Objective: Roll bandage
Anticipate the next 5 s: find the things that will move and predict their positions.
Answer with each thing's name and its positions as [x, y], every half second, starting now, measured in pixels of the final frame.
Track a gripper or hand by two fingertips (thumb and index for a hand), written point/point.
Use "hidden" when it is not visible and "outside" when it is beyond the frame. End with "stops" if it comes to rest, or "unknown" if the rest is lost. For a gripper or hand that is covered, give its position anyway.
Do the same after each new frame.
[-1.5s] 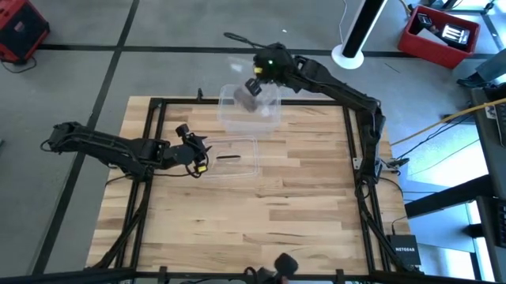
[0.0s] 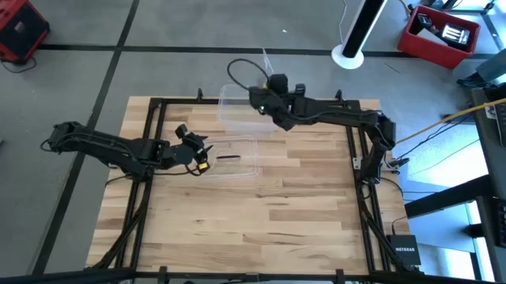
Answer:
bandage in clear plastic bag: [266, 80] [267, 90] [268, 99] [267, 106] [265, 109] [262, 111] stops
robot's left gripper: [208, 137]/[212, 145] [209, 140]/[213, 148] [209, 140]/[213, 148] [210, 142]/[214, 150] [213, 141]/[216, 150] [213, 128]/[217, 136] [210, 137]/[213, 145] [199, 146]/[203, 153] [205, 160]/[208, 167] [224, 158]/[225, 166] [227, 158]/[227, 165]
robot's right gripper: [274, 77]/[275, 77] [268, 99]/[269, 99] [271, 99]/[271, 99] [274, 112]/[276, 113] [269, 113]/[280, 109] [256, 107]/[264, 103] [261, 104]/[268, 99] [264, 114]/[271, 107] [262, 165]/[268, 159] [260, 181]/[265, 174] [259, 188]/[264, 180]

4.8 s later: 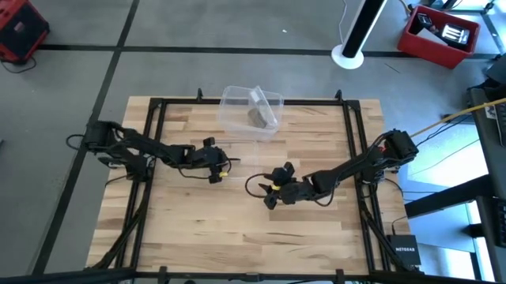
clear lid with black handle: [228, 159] [230, 160] [232, 160] [236, 154] [244, 125] [246, 112] [248, 104] [252, 109] stops
hand on the left: outside outside outside outside outside outside [198, 277]/[208, 267] [199, 280]/[209, 269] [201, 280]/[213, 265] [199, 279]/[210, 263] [187, 281]/[198, 267]
robot's left gripper: [225, 156]/[226, 164] [228, 160]/[229, 162] [227, 166]/[227, 167] [229, 153]/[229, 155] [238, 126]/[238, 127] [243, 109]/[243, 111] [245, 102]/[245, 104] [249, 108]/[249, 109] [248, 107]/[247, 110] [248, 98]/[247, 108] [241, 92]/[242, 102]
robot's right gripper: [259, 184]/[264, 177] [259, 190]/[263, 182] [270, 200]/[274, 191] [277, 205]/[279, 196] [272, 188]/[275, 178] [270, 180]/[273, 171] [271, 182]/[274, 173] [271, 182]/[274, 173] [271, 183]/[274, 173] [269, 175]/[272, 165] [274, 123]/[280, 114]

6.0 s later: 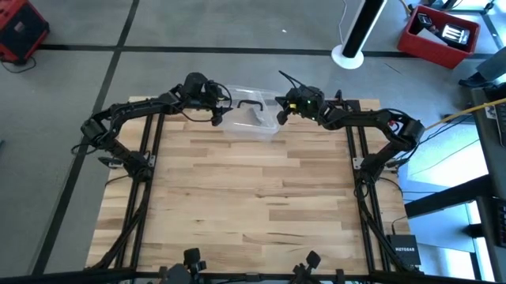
robot's left gripper: [230, 103]/[231, 112] [227, 83]/[230, 93] [226, 94]/[230, 102] [226, 93]/[230, 101] [226, 93]/[229, 102] [221, 127]/[221, 134] [201, 149]/[201, 151] [196, 153]/[196, 153] stops
robot's right gripper: [276, 101]/[277, 100] [272, 94]/[274, 93] [273, 101]/[277, 96] [275, 99]/[279, 95] [272, 101]/[277, 94] [273, 130]/[274, 122] [292, 142]/[292, 141] [305, 147]/[306, 146] [311, 149]/[311, 149] [312, 154]/[312, 153] [312, 154]/[312, 154]

